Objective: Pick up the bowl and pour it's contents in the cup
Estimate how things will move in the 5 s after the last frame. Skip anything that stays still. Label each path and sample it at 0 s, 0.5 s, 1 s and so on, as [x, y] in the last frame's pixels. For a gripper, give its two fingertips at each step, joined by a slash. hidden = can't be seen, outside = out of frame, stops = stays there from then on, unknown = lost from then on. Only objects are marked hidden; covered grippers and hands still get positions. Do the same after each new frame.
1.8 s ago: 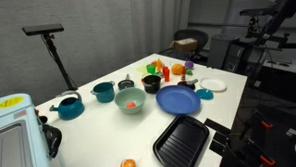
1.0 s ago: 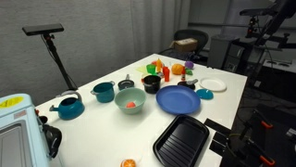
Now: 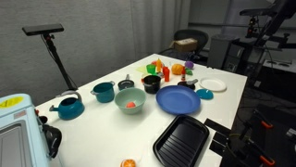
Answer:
gripper: [256, 46]/[260, 46] [232, 52]/[236, 53] [194, 54]/[193, 58] [176, 57]/[173, 61] [177, 56]/[174, 60] [167, 58]/[164, 63] [138, 81]/[135, 89] [126, 89]/[121, 102] [125, 92]/[119, 105] [119, 91]/[110, 103] [121, 98]/[112, 110]

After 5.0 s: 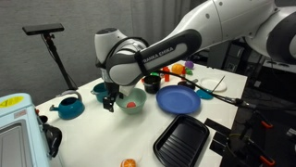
light green bowl: [130, 101] [131, 101] [126, 97] [117, 90] [120, 74] [133, 61] [136, 65] [135, 66] [142, 64] [151, 60] [151, 62]
small red toy fruit: [131, 105] [131, 105] [126, 99] hidden hidden hidden hidden hidden hidden hidden hidden
gripper: [121, 98]/[112, 110] [122, 104]/[116, 112] [120, 103]/[119, 104] [113, 93]/[112, 94] [111, 69]/[110, 69] [127, 56]/[126, 55] [129, 60]/[129, 60] [130, 59]/[129, 58] [138, 57]/[137, 57] [147, 54]/[146, 53] [147, 55]/[146, 55]

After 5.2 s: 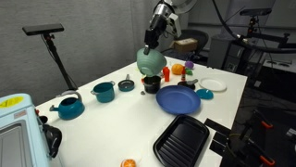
light green bowl: [151, 62] [152, 64] [153, 63] [155, 61] [153, 60] [152, 58] [151, 60] [149, 61] [144, 65] [139, 77] [137, 90]
gripper: [147, 55]/[146, 55] [147, 57]/[147, 56] [148, 56]/[148, 55] [150, 53]/[150, 53] [149, 51]/[149, 50] [150, 47]/[150, 45] [150, 51]/[149, 50] [145, 54]/[144, 53] [141, 59]/[140, 58] [138, 73]/[138, 73] [141, 91]/[141, 91]

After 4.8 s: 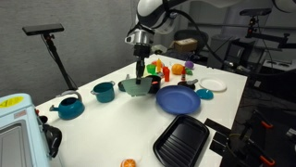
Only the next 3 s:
light green bowl: [137, 86] [136, 96] [137, 99] [138, 102] [142, 104] [145, 106] [145, 106]
gripper: [138, 83]/[139, 84] [141, 97]/[141, 98] [139, 101]/[140, 102] [146, 102]/[147, 103] [163, 98]/[169, 102] [171, 81]/[180, 86] [163, 64]/[163, 69]

